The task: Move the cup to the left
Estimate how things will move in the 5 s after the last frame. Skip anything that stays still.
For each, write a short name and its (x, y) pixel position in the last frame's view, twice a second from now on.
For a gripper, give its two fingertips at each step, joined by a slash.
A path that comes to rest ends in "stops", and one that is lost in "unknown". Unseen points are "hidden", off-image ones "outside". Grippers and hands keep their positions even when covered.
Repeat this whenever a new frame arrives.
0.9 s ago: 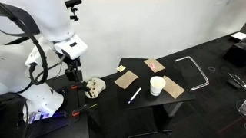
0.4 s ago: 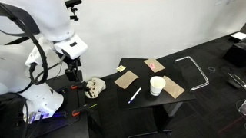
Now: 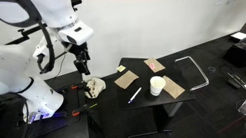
gripper: (89, 74)/(89, 60) (113, 68)/(108, 57) (135, 68)/(126, 59) (146, 67)/(135, 60) (148, 69)/(136, 62) (148, 69)/(137, 62) (147, 71)/(136, 64) (149, 74)/(138, 67) (154, 77)/(143, 71) (157, 80)/(145, 73) (157, 81)/(145, 74)

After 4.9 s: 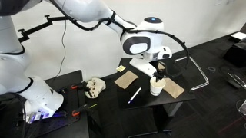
white paper cup: (157, 85) (157, 85) (157, 85) (156, 85) (155, 84) (150, 73) (143, 62) (137, 59) (135, 59) stops
gripper: (157, 81)/(145, 74) (156, 83)/(145, 76) (154, 85)/(145, 79) (151, 84)/(149, 82) (150, 82)/(150, 82) (147, 70)/(147, 70) (139, 60)/(138, 60) (133, 57)/(132, 57) (131, 58)/(131, 58) (133, 57)/(128, 56) (135, 52)/(126, 50)

